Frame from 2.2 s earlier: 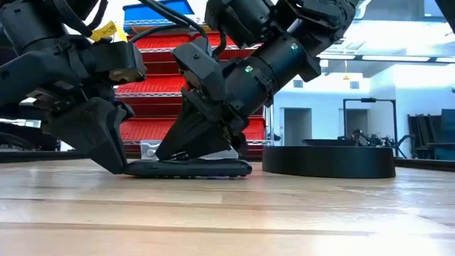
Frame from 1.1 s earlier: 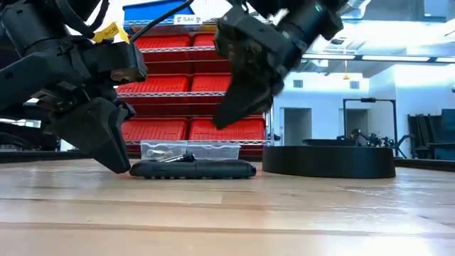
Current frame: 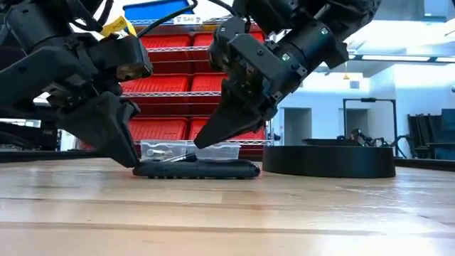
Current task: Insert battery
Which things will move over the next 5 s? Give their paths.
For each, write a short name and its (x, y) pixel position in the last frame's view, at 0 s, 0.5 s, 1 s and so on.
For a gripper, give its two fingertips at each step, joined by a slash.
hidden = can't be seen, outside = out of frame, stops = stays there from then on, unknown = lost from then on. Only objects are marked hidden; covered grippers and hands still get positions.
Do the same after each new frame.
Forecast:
left gripper: (129, 167)/(138, 164) (130, 167)/(139, 164) (132, 167)/(140, 164) (133, 167)/(140, 164) (133, 168)/(140, 165) (134, 168)/(141, 165) (134, 168)/(141, 165) (134, 168)/(142, 165) (135, 168)/(142, 165) (135, 168)/(142, 165) (143, 137)/(150, 134)
right gripper: (199, 148)/(195, 144) (194, 153)/(190, 149) (189, 158)/(186, 154) (187, 161)/(184, 157) (188, 161)/(185, 157) (188, 147)/(185, 143) (186, 134)/(183, 130) (187, 147)/(184, 143) (189, 153)/(185, 149) (190, 160)/(186, 155) (207, 119)/(203, 115)

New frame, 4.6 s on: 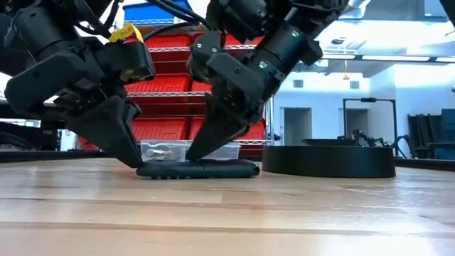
left gripper: (135, 168)/(142, 165) (145, 129)/(152, 126) (156, 90)/(161, 87) (163, 61)/(168, 58) (159, 73)/(164, 71) (138, 76)/(141, 75) (151, 71)/(155, 69) (190, 81)/(194, 79) (202, 124)/(210, 124) (202, 150)/(214, 150) (202, 157)/(213, 157)
right gripper: (190, 161)/(186, 156) (211, 109)/(208, 105) (232, 57)/(229, 53) (250, 20)/(247, 17) (255, 44)/(252, 41) (225, 100)/(222, 97) (229, 112)/(226, 110) (267, 35)/(264, 32) (289, 18)/(285, 14) (296, 20)/(292, 17) (297, 22)/(293, 18)

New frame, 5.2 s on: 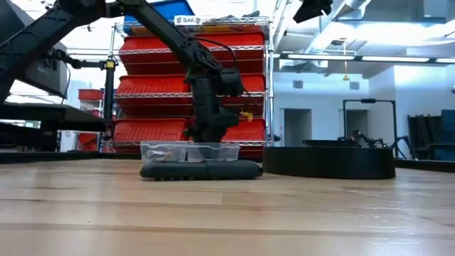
silver and black battery: hidden hidden hidden hidden hidden hidden hidden hidden (219, 137) (221, 95) hidden
left gripper: (202, 159)/(213, 159) (206, 154)/(214, 154) (209, 149)/(215, 149) (213, 144)/(217, 144) (213, 145)/(216, 145) (213, 146)/(216, 146) (208, 157)/(214, 157) (208, 159)/(213, 159) (213, 143)/(217, 142) (216, 98)/(220, 96) outside

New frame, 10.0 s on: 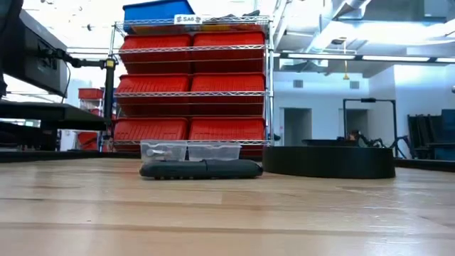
silver and black battery: hidden hidden hidden hidden hidden hidden hidden hidden hidden (224, 89) (192, 131)
left gripper: outside outside outside outside outside outside outside outside outside (123, 101)/(129, 96) (131, 135)/(136, 131)
right gripper: outside outside outside outside outside outside outside (247, 24)/(244, 21) (242, 57)/(239, 52) (229, 93)/(227, 88) (201, 134)/(198, 129)

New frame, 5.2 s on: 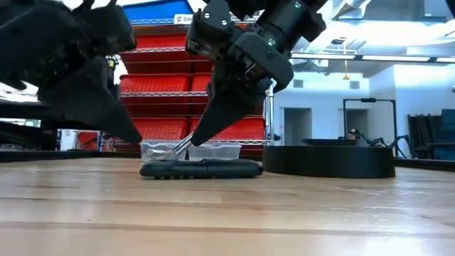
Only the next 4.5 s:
silver and black battery: (186, 143) (186, 146) (192, 151) (189, 154) (186, 157) (185, 158) (191, 158) (195, 159) (190, 159) (185, 159)
left gripper: (135, 144)/(141, 139) (125, 162)/(134, 158) (133, 178)/(141, 171) (140, 175)/(147, 169) (147, 173)/(153, 167) stops
right gripper: (195, 145)/(192, 140) (196, 147)/(193, 142) (200, 154)/(198, 149) (197, 159)/(194, 154) (193, 165)/(190, 160) (190, 168)/(188, 162) (190, 152)/(188, 147) (203, 133)/(199, 129) (209, 145)/(204, 141) (205, 158)/(201, 155)

